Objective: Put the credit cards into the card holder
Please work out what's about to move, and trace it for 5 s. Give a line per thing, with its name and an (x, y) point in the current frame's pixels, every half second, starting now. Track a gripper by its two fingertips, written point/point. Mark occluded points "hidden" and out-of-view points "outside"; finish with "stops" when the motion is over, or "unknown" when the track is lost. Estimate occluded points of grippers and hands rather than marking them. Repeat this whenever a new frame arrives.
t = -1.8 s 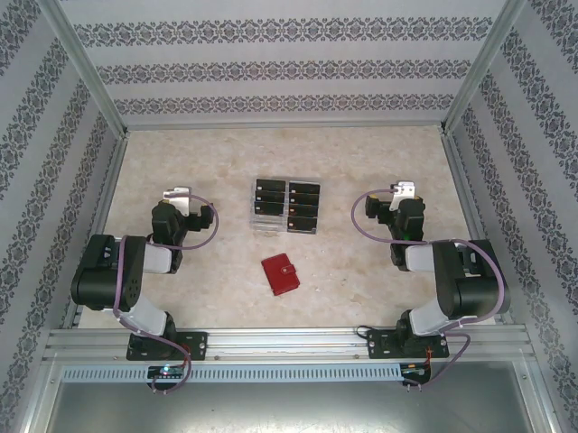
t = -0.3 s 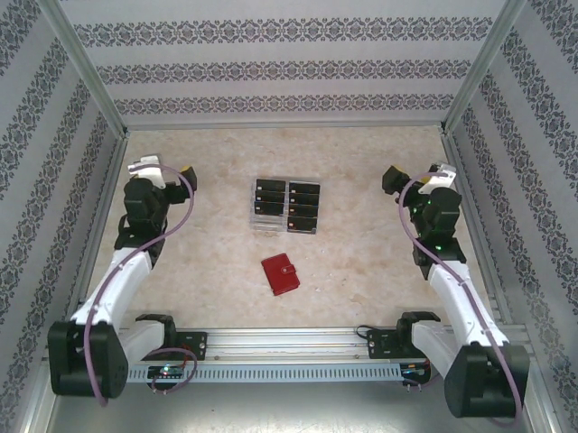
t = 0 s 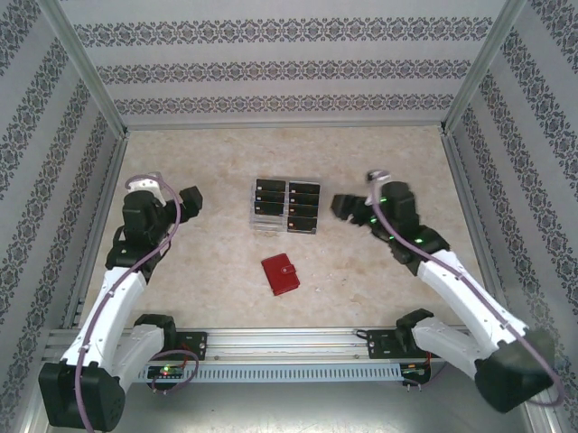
red card holder: (281, 274) (281, 274) (281, 274) (280, 275) (280, 276) (280, 277) (279, 272) (276, 263) (274, 256) (275, 259) (282, 263)
robot's left gripper: (164, 198)/(194, 190) (188, 229)/(216, 217) (190, 228)/(218, 216) (191, 226)/(218, 213) (191, 226)/(218, 214) (194, 227)/(221, 215) (194, 225)/(222, 213) (222, 229)/(247, 220) (242, 239)/(265, 229) (261, 240)/(261, 240) (243, 243)/(265, 237)
robot's right gripper: (335, 198)/(356, 200) (283, 257)/(300, 251) (279, 266)/(293, 259) (282, 269)/(294, 263) (279, 272)/(291, 265) (279, 274)/(289, 268) (286, 271)/(286, 271) (282, 253)/(282, 253) (280, 248)/(280, 248) (284, 247)/(285, 247) (289, 251)/(289, 251)

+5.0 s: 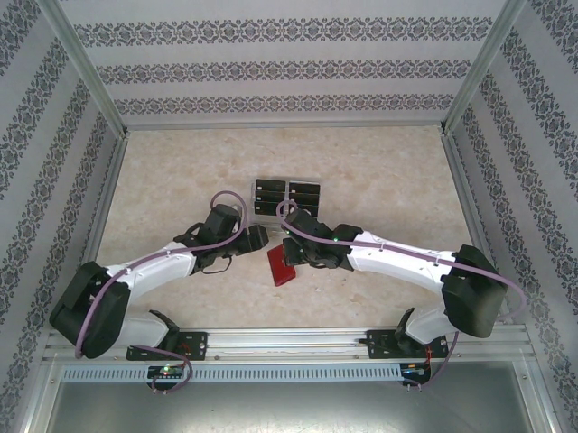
red card holder: (282, 263) (274, 262) (269, 268) (283, 266) (286, 266) (288, 268) (287, 265) (286, 262) (286, 261) stops
robot's left gripper: (243, 243)/(265, 237) (245, 245)/(267, 239) (241, 250)/(262, 244) (236, 255)/(258, 250) (235, 256)/(258, 251) (235, 252)/(260, 247) (242, 257)/(260, 254) (251, 254)/(266, 250) (254, 256)/(262, 254) (261, 250)/(261, 250) (266, 245)/(266, 245)
robot's right gripper: (289, 251)/(289, 251) (280, 247)/(280, 247) (297, 253)/(297, 253) (325, 265)/(333, 266) (306, 252)/(319, 253) (297, 266)/(299, 266) stops

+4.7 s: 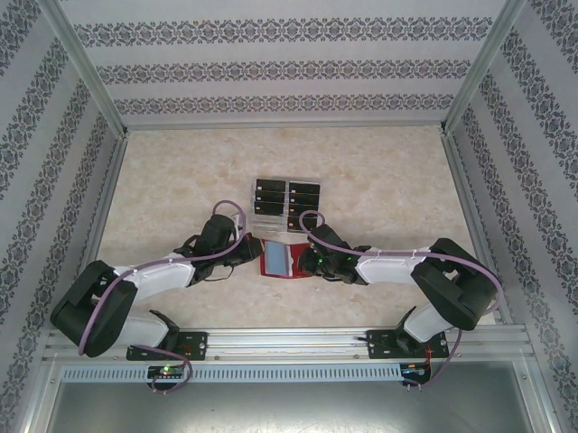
red card holder: (287, 260) (291, 259) (295, 258) (299, 256) (297, 258) (290, 259) stops
robot's left gripper: (262, 247)/(263, 247) (273, 243)/(274, 243) (285, 244)/(285, 244) (278, 244)/(278, 243) (276, 245)/(276, 245) (245, 250)/(261, 247) (257, 252)/(275, 252) (247, 258)/(269, 260) (234, 239)/(262, 237) (223, 243)/(253, 239) (223, 245)/(253, 240)
robot's right gripper: (301, 264)/(302, 264) (298, 262)/(299, 262) (298, 262)/(301, 263) (326, 258)/(339, 260) (303, 258)/(318, 260) (305, 265)/(310, 265) (305, 255)/(312, 256) (297, 218)/(309, 215) (296, 223)/(305, 215) (295, 225)/(303, 216) (300, 224)/(301, 222)

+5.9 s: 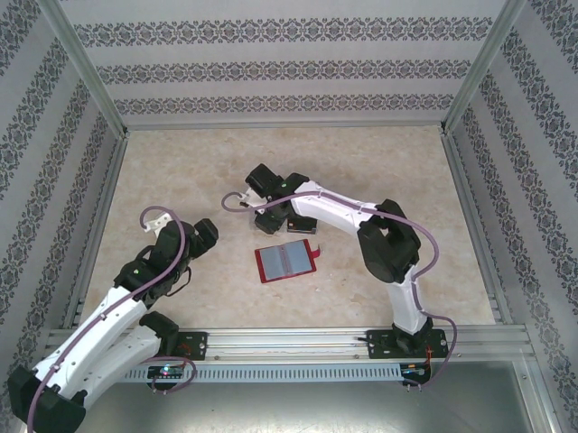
black credit card: hidden hidden hidden hidden hidden hidden (292, 254) (287, 259) (283, 263) stops
robot's left gripper: (181, 244)/(208, 227) (182, 248)/(209, 230) (183, 250)/(210, 232) (186, 251)/(213, 233) (208, 251)/(238, 244) (240, 248)/(270, 255) (235, 250)/(265, 258) (228, 255)/(259, 262) stops
robot's right gripper: (266, 225)/(272, 216) (263, 226)/(268, 219) (264, 222)/(264, 222) (260, 212)/(260, 212) (284, 210)/(284, 210) (312, 254)/(312, 254) (295, 253)/(295, 254) (289, 258)/(289, 258) (286, 262)/(286, 262) (287, 265)/(287, 265) (289, 266)/(289, 266)

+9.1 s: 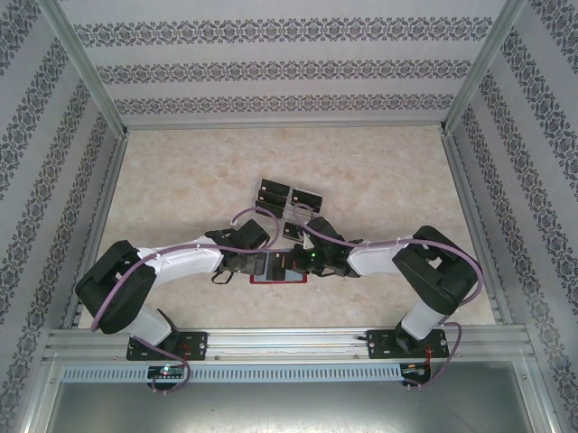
black credit card: (277, 266) (275, 266) (273, 266) (271, 266) (269, 266) stops
robot's right gripper: (284, 265)/(284, 265) (276, 264)/(280, 266) (286, 262)/(291, 263) (282, 264)/(283, 264) (284, 267)/(284, 267) (276, 267)/(276, 267) (274, 267)/(277, 267) (281, 254)/(292, 254) (287, 264)/(300, 264) (278, 266)/(292, 267) (269, 268)/(283, 268)

